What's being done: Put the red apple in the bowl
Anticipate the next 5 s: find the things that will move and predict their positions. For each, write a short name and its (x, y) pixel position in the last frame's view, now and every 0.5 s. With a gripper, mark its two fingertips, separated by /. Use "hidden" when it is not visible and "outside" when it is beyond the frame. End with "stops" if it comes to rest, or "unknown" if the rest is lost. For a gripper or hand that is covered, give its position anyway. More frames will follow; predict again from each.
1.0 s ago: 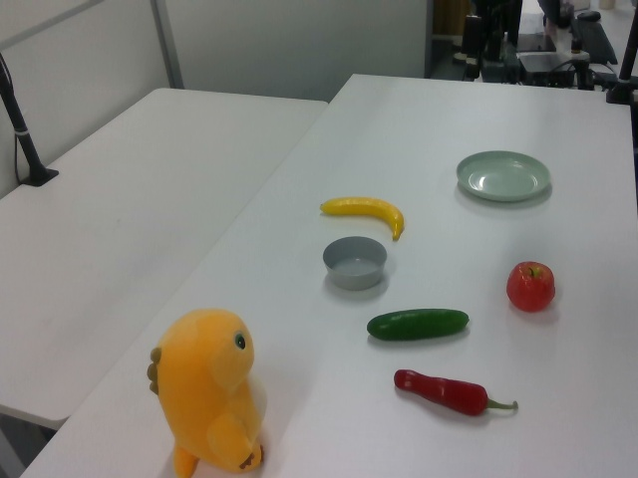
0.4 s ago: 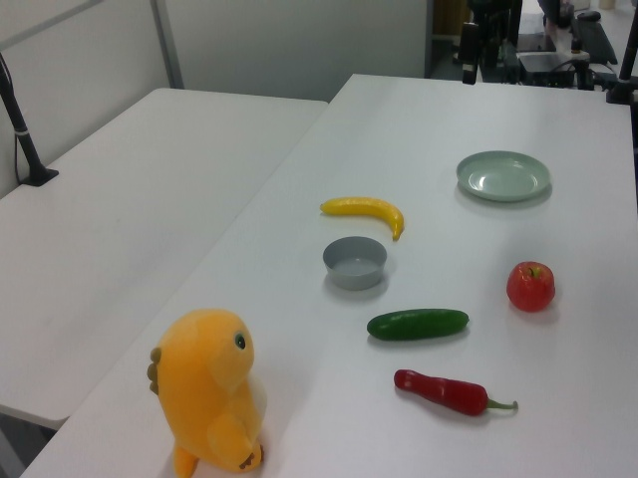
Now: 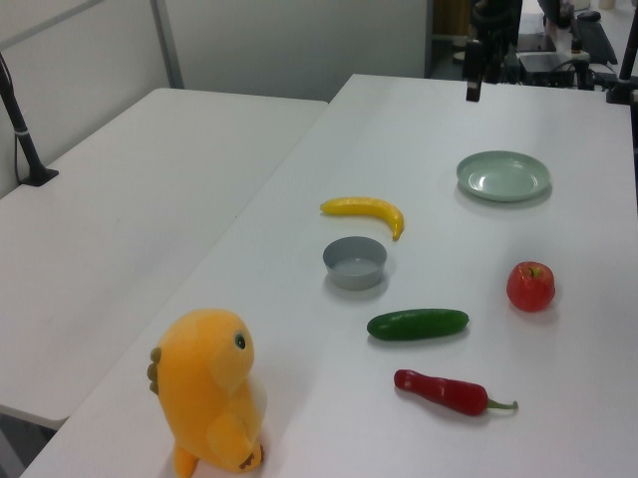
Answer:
red apple: (530, 286) (530, 286) (530, 286) (531, 286) (531, 288) (512, 279) (443, 241) (383, 240) (360, 250) (348, 256) (349, 257)
gripper: (491, 88)/(474, 105) (507, 138)/(498, 159) (526, 219)/(527, 248) (530, 251)/(535, 282) (527, 274)/(533, 304) (515, 271)/(520, 297) (434, 226)/(424, 244) (388, 226)/(371, 241) (375, 231)/(355, 247) (372, 223)/(349, 241) (406, 184)/(389, 207)

